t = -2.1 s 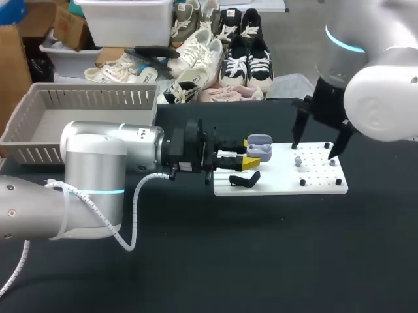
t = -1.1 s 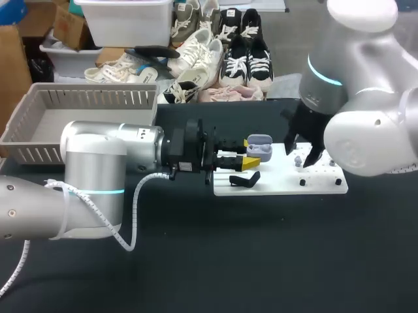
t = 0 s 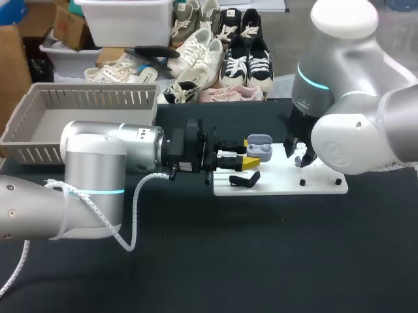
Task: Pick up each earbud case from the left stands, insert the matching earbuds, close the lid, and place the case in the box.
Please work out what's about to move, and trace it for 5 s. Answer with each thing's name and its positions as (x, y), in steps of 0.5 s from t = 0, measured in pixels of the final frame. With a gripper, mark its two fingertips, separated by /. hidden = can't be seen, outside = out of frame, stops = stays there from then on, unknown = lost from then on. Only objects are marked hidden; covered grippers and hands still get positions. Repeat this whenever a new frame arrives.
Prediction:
lavender earbud: (298, 160) (298, 160) (298, 160) (297, 159) (300, 157) (309, 152) (317, 148) (321, 145) (326, 126) (313, 116) (293, 112)
robot's right gripper: (293, 157)/(304, 165) (295, 157)/(305, 164) (295, 159)/(304, 165) (297, 160)/(302, 164) (299, 157)/(304, 161) (308, 150)/(313, 154) (317, 150)/(323, 152) (318, 147)/(323, 150) (327, 124)/(333, 126) (312, 114)/(320, 115) (291, 112)/(299, 112)

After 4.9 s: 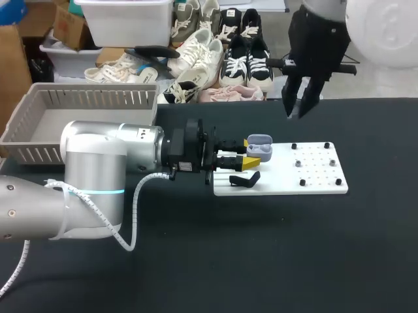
lavender earbud: (293, 113) (291, 111) (269, 123) (255, 130) (254, 134) (255, 136) (255, 139) (255, 141) (255, 142) (255, 142) (257, 146)
robot's right gripper: (292, 113)/(300, 113) (289, 112)/(296, 112) (266, 125)/(274, 125) (252, 132)/(259, 132) (251, 135)/(259, 134) (252, 138)/(260, 137) (253, 141)/(260, 140) (252, 143)/(259, 142) (252, 143)/(259, 142) (253, 144)/(260, 143) (254, 148)/(261, 146)

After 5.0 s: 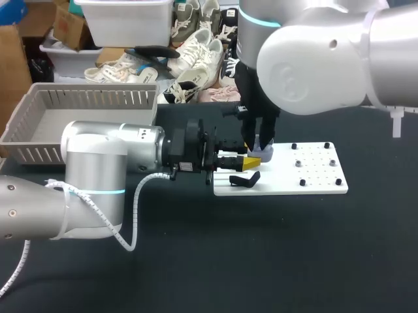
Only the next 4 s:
lavender earbud case: (261, 149) (260, 149) (260, 149) (260, 149) (260, 150) (256, 148) (232, 136) (188, 122) (144, 108)
robot's left gripper: (260, 150)/(259, 160) (259, 150)/(259, 160) (259, 150)/(259, 160) (259, 150)/(259, 160) (259, 150)/(259, 160) (259, 150)/(259, 160) (235, 133)/(236, 142) (169, 112)/(173, 119) (128, 103)/(134, 108)
robot's right gripper: (254, 148)/(261, 146) (251, 146)/(263, 144) (260, 123)/(290, 123) (266, 125)/(309, 129) (267, 135)/(310, 137) (271, 113)/(316, 117) (291, 119)/(335, 121) stops

